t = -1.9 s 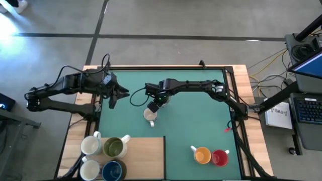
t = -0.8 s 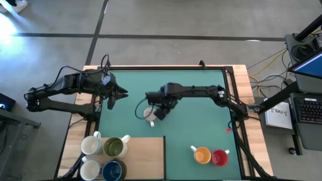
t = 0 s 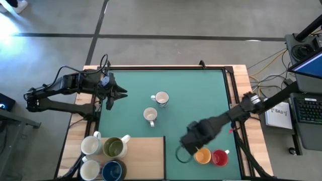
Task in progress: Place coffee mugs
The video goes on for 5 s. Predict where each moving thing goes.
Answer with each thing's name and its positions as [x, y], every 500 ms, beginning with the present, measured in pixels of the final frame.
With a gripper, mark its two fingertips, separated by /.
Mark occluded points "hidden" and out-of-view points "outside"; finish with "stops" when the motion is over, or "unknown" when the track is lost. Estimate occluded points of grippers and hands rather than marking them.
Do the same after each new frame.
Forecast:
orange mug: [202, 155] [202, 155] [200, 156] [199, 156] [199, 155] [187, 137] [172, 126] [165, 125] [163, 124] stops
robot's left gripper: [127, 92]/[128, 95] [129, 92]/[129, 95] [136, 91]/[136, 94] [139, 94]/[140, 96] [135, 91]/[135, 94] [130, 90]/[130, 93] [127, 91]/[127, 94] stops
robot's right gripper: [199, 143]/[202, 141] [207, 148]/[209, 146] [207, 148]/[209, 146] [204, 153]/[205, 151] [202, 153]/[202, 153] [186, 133]/[186, 133] [176, 120]/[176, 120] [169, 121]/[169, 121] [166, 119]/[167, 119] [164, 119]/[166, 117] [164, 118]/[165, 115]

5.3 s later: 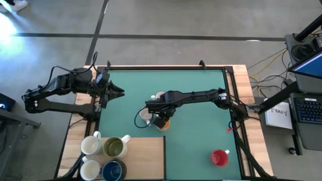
red mug: [219, 157] [219, 157] [219, 157] [219, 157] hidden hidden hidden [189, 116] [185, 111] [179, 108] [175, 109]
robot's right gripper: [165, 116]/[167, 114] [169, 114]/[171, 112] [176, 128]/[178, 126] [199, 154]/[201, 153] [210, 165]/[213, 164] [212, 161]/[214, 160] [206, 155]/[206, 155] [187, 131]/[187, 131] [175, 113]/[176, 113] [172, 111]/[172, 111] [168, 112]/[169, 111]

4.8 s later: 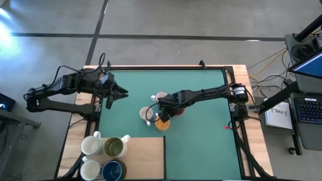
white patterned mug: [146, 114] [146, 114] [146, 114] [146, 114] [146, 114] [146, 114] [146, 114] [147, 114] [148, 114] [148, 117] [146, 135]
robot's left gripper: [128, 93]/[129, 95] [128, 93]/[128, 96] [132, 95]/[132, 97] [138, 97]/[139, 99] [146, 105]/[148, 107] [143, 105]/[145, 107] [142, 108]/[144, 109] [142, 109]/[143, 110] [144, 110]/[145, 110] [143, 105]/[143, 105] [143, 127]/[143, 127]
robot's right gripper: [169, 111]/[169, 111] [166, 112]/[169, 110] [172, 107]/[174, 105] [179, 110]/[181, 107] [188, 119]/[189, 117] [194, 132]/[194, 130] [200, 140]/[200, 138] [202, 138]/[202, 137] [199, 134]/[199, 133] stops

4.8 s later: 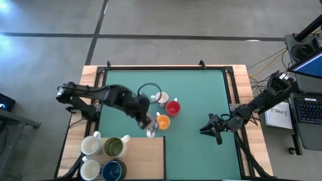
white patterned mug: [150, 125] [141, 150] [140, 156] [139, 162] [135, 163] [135, 167] [132, 170] [134, 170] stops
robot's left gripper: [146, 115]/[146, 115] [136, 140]/[136, 141] [133, 150]/[133, 150] [135, 152]/[135, 152] [132, 153]/[132, 154] [133, 155]/[133, 155] [132, 160]/[132, 161] [135, 160]/[135, 161] [135, 159]/[135, 160] [135, 160]/[135, 162] [136, 156]/[137, 157]

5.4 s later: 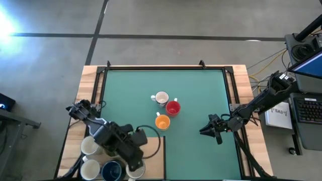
orange mug: [162, 123] [162, 123] [162, 123] [162, 123] [162, 123] [162, 122] [162, 121] [156, 127] [147, 138] [136, 144] [131, 146]
robot's left gripper: [139, 150]/[139, 152] [147, 129]/[149, 133] [151, 113]/[154, 119] [156, 111]/[160, 116] [158, 114]/[160, 117] [159, 118]/[159, 118] [160, 116]/[160, 116] [155, 110]/[155, 110] [146, 129]/[146, 129] [136, 135]/[136, 135] [132, 137]/[132, 138]

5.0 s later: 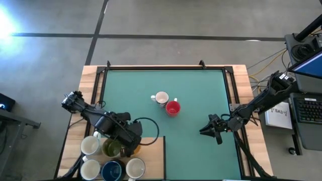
robot's left gripper: [132, 137]/[132, 138] [134, 136]/[134, 136] [134, 138]/[134, 139] [134, 140]/[134, 140] [132, 137]/[133, 138] [131, 136]/[132, 138] [140, 124]/[140, 126] [152, 111]/[152, 116] [162, 101]/[163, 105] [165, 99]/[166, 103] [162, 103]/[162, 104]

